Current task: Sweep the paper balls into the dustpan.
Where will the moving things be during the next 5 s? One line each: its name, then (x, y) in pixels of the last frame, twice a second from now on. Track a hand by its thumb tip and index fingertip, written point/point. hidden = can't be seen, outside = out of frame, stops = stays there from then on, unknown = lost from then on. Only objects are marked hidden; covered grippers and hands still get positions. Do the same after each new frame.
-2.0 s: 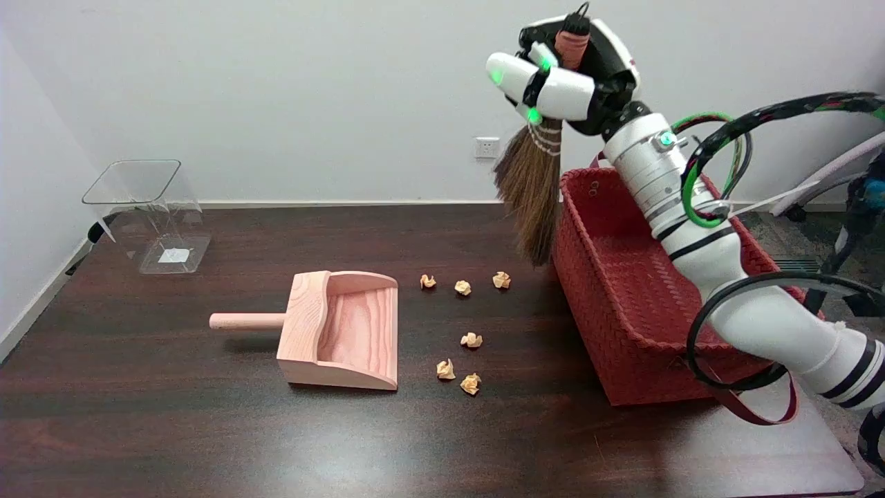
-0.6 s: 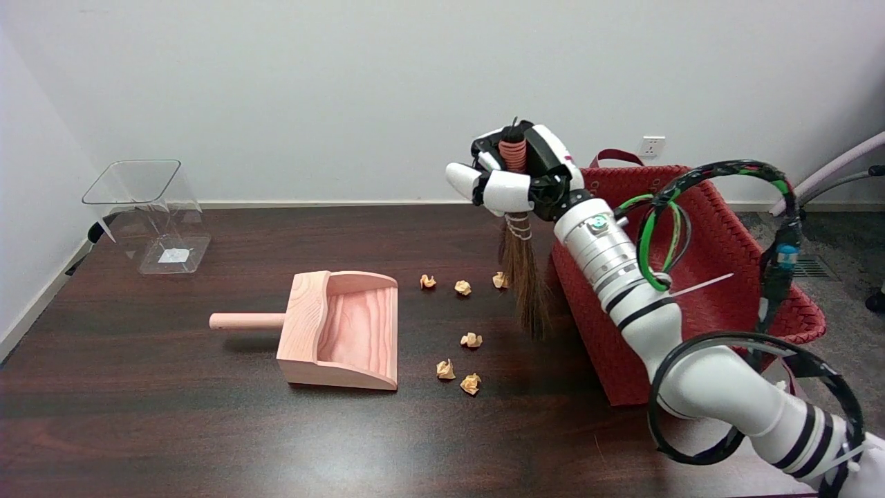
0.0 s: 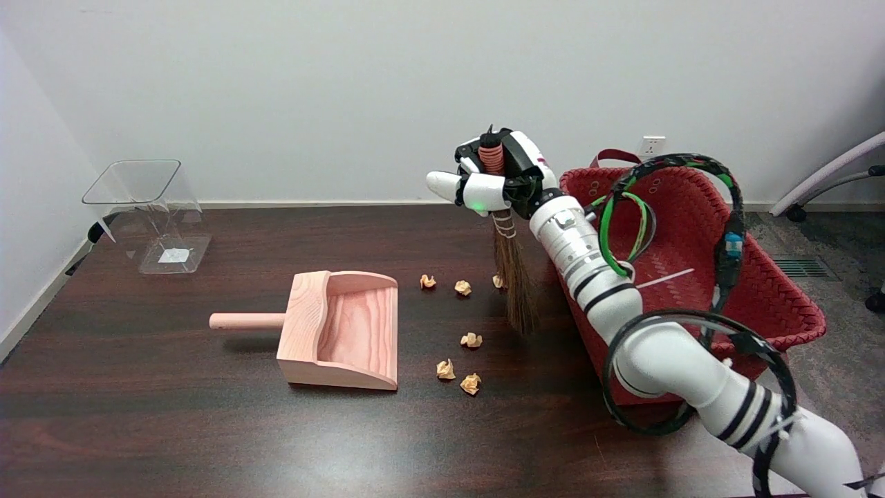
brown straw hand broom: (507, 238) (520, 235) (523, 247) (505, 263) (466, 279) (420, 284) (383, 271) (368, 260) (394, 232) (421, 205) (422, 220)
crumpled yellow paper ball: (427, 281) (427, 281) (427, 281) (427, 281) (427, 281) hidden (354, 321) (333, 340) stops
crumpled yellow paper ball: (463, 288) (463, 288) (463, 288) (460, 287) (451, 286) hidden (404, 288) stops
crumpled yellow paper ball: (501, 279) (501, 279) (501, 279) (501, 279) hidden hidden (415, 278) (415, 278) (415, 278) (415, 278) hidden
crumpled yellow paper ball: (472, 340) (472, 340) (472, 340) (470, 340) (467, 340) (418, 346) hidden (397, 346) (402, 348) stops
crumpled yellow paper ball: (445, 369) (445, 369) (445, 369) (445, 369) (445, 369) (408, 369) (384, 364) stops
white five-fingered robot hand: (427, 180)/(462, 163) (442, 176)/(473, 160) (446, 189)/(477, 173) (428, 202)/(459, 186) (389, 209)/(422, 195) (347, 203)/(380, 191) (311, 191)/(346, 177) (288, 177)/(325, 163) (317, 158)/(349, 145) (345, 139)/(373, 127) (350, 153)/(375, 141)

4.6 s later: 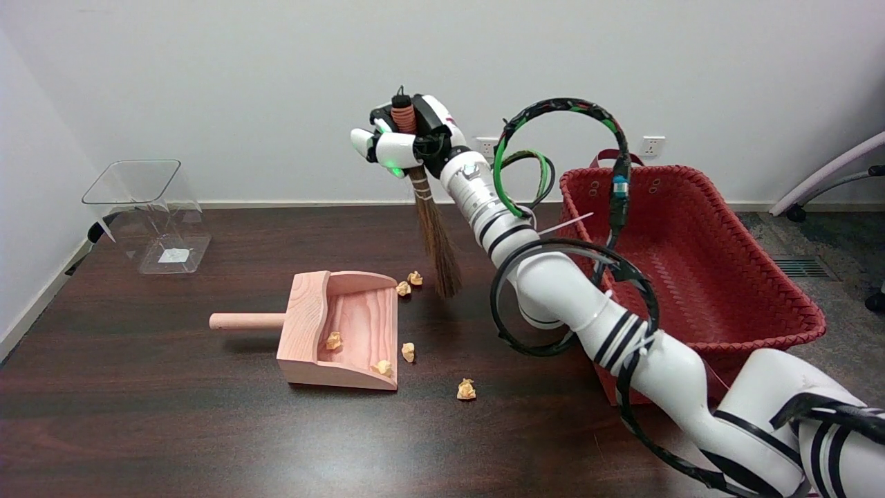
brown straw hand broom: (426, 199) (421, 225) (416, 252) (406, 273) (377, 278) (375, 259) (390, 225) (448, 216) (484, 249) (504, 294) (514, 332)
crumpled yellow paper ball: (404, 288) (402, 292) (401, 297) (390, 305) (341, 327) (328, 333) stops
crumpled yellow paper ball: (415, 278) hidden hidden hidden (340, 336) stops
crumpled yellow paper ball: (408, 351) (408, 351) (408, 351) (399, 350) (356, 345) (343, 343) stops
white five-fingered robot hand: (351, 136)/(378, 123) (349, 158)/(374, 145) (347, 180)/(371, 168) (341, 198)/(363, 185) (315, 197)/(342, 183) (305, 183)/(332, 168) (307, 163)/(333, 147) (362, 174)/(384, 159) (398, 205)/(419, 188) (418, 245)/(437, 232) (427, 280)/(445, 270)

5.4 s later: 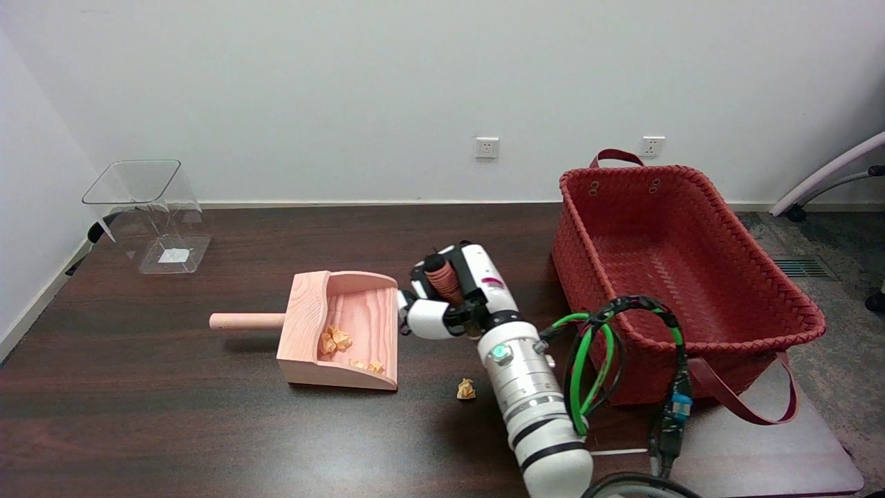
brown straw hand broom: (491, 342) (441, 317) (423, 289) (451, 276) (486, 289) (502, 312) (487, 321) (455, 322) (423, 306) (394, 302) (362, 293)
white five-fingered robot hand: (398, 295)/(418, 284) (347, 260)/(368, 250) (334, 225)/(355, 218) (369, 207)/(389, 201) (409, 220)/(429, 215) (423, 245)/(442, 240) (405, 254)/(424, 248) (372, 252)/(391, 246) (340, 235)/(361, 230) (314, 228)/(336, 223) (288, 215)/(312, 209)

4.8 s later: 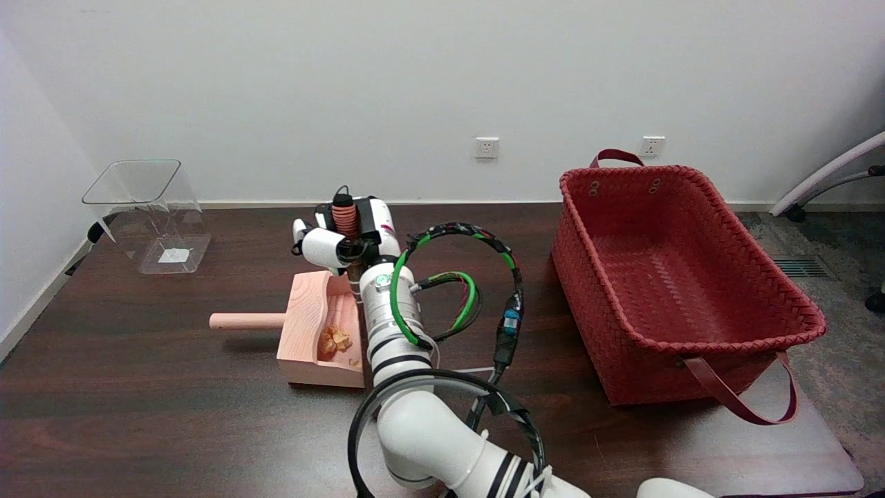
brown straw hand broom: (373, 297) (346, 286) (334, 273) (330, 254) (316, 274) (306, 292) (293, 296) (272, 279) (267, 256) (292, 222) (346, 184)
white five-fingered robot hand: (297, 221)/(319, 216) (275, 206)/(300, 199) (257, 189)/(282, 182) (241, 181)/(267, 172) (223, 198)/(252, 187) (211, 215)/(241, 202) (190, 221)/(225, 206) (158, 203)/(197, 185) (144, 185)/(186, 165) (169, 161)/(209, 141) (232, 129)/(268, 109)

